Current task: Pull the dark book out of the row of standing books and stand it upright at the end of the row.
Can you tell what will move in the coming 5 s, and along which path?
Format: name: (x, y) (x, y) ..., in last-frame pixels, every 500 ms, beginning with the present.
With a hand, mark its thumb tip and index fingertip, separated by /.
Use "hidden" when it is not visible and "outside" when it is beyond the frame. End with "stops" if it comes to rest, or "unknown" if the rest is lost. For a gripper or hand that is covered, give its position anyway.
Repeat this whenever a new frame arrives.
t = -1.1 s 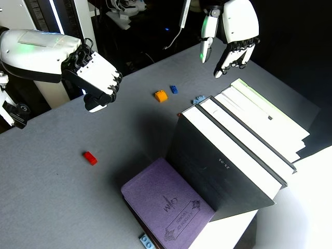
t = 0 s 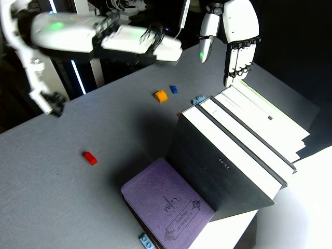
dark hardcover book: (223, 155) (223, 155) (223, 155) (222, 156) (221, 157) (216, 149) (205, 127) (191, 117) (183, 122) (181, 130) (181, 135)
left robot hand: (117, 54)/(174, 58) (140, 57)/(192, 71) (164, 60)/(211, 84) (170, 66)/(215, 94) (164, 73)/(211, 102) (156, 71)/(200, 99) (143, 53)/(180, 80) (125, 56)/(159, 82) (113, 67)/(141, 93) (106, 77)/(130, 101) (102, 78)/(124, 101)

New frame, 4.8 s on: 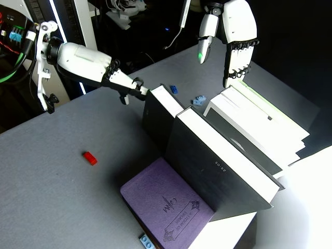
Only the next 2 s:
left robot hand: (104, 80)/(126, 104) (99, 75)/(121, 98) (98, 68)/(127, 92) (95, 76)/(128, 103) (93, 91)/(123, 117)

